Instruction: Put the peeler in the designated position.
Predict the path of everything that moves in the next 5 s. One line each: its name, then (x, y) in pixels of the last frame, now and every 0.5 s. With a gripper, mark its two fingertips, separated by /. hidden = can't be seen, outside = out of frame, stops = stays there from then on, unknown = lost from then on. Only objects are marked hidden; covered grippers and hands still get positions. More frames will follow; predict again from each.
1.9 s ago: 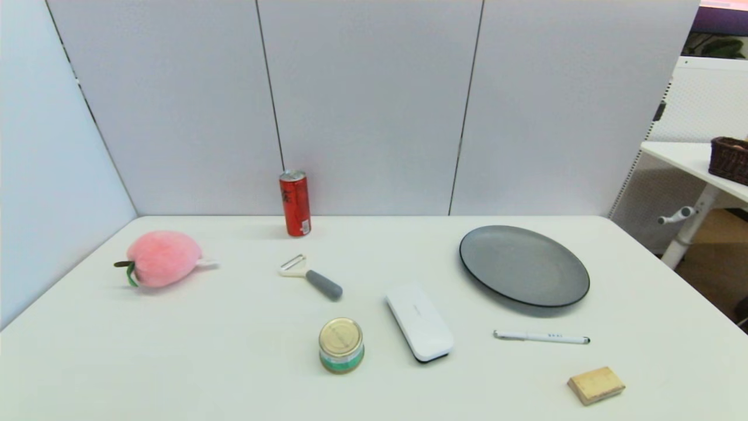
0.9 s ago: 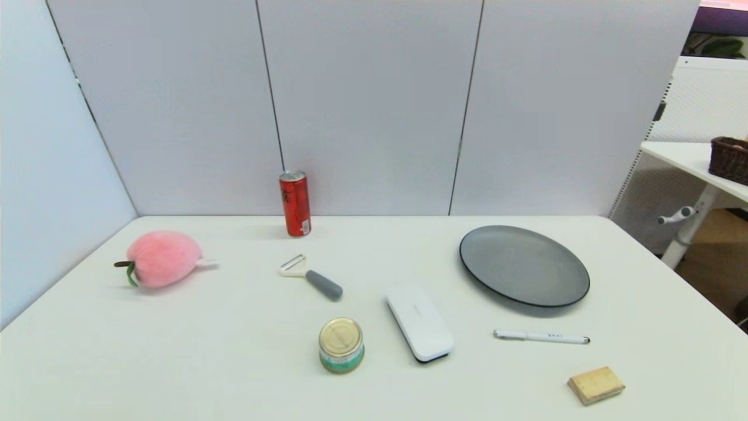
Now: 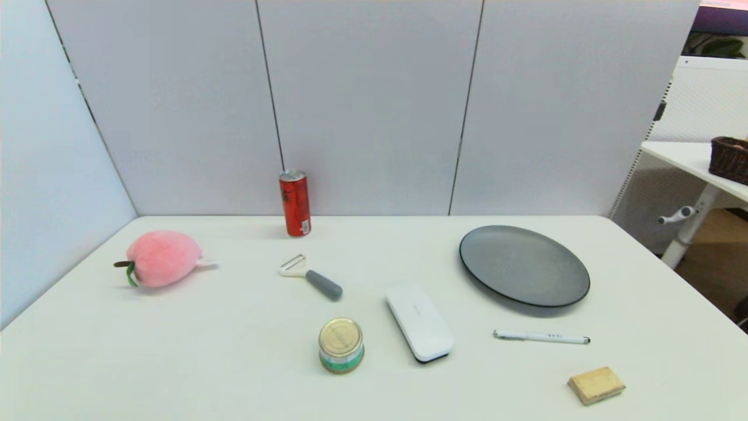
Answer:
white peeler with grey handle: (311, 277) (311, 277) (311, 277) (311, 277) (311, 277) (311, 277) (311, 277) (310, 277) (309, 267) (324, 223) (412, 145)
robot's right gripper: outside (453, 26)/(519, 21) (316, 185)/(371, 152) (314, 271)/(359, 235) (300, 306)/(342, 270) (289, 303)/(329, 270) (292, 304)/(331, 272) (305, 296)/(327, 278) (312, 285)/(318, 280) (330, 233)/(336, 230) (423, 147)/(427, 144)

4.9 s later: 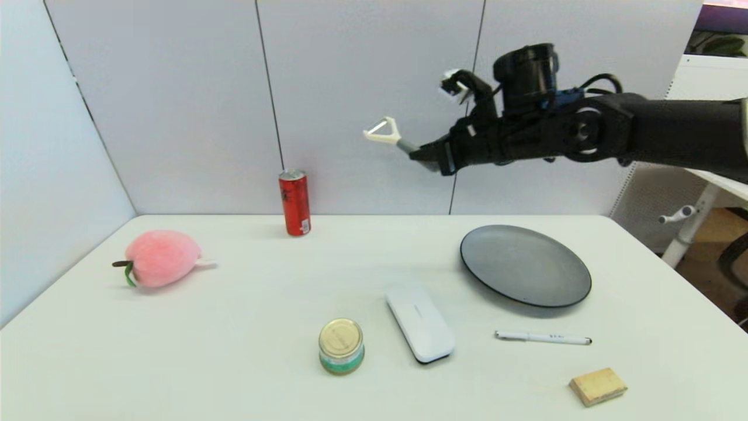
white peeler with grey handle: (401, 144) (484, 153) (497, 189) (495, 208) (487, 188) (494, 183) (495, 195) (493, 202) stops
robot's right gripper: (408, 154)/(413, 151) (501, 157)/(503, 150) (527, 210)/(527, 203) (507, 215)/(507, 209) (500, 190)/(501, 183) (507, 186)/(509, 179) (510, 200)/(511, 193) (506, 208)/(507, 201) stops

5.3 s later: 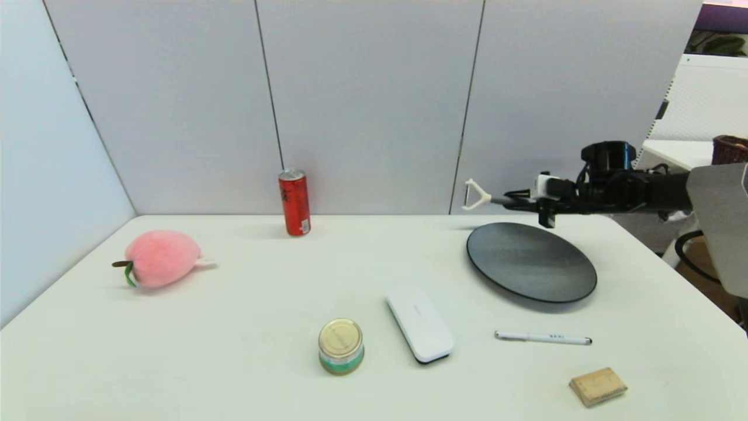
white peeler with grey handle: (490, 199) (490, 202) (490, 209) (492, 220) stops
robot's right gripper: (504, 204)/(504, 197) (505, 204)/(505, 198) (504, 210)/(505, 204) (504, 220)/(506, 199) (502, 188)/(510, 153) (517, 46)/(540, 34) (588, 137)/(624, 143) (702, 363)/outside outside outside outside

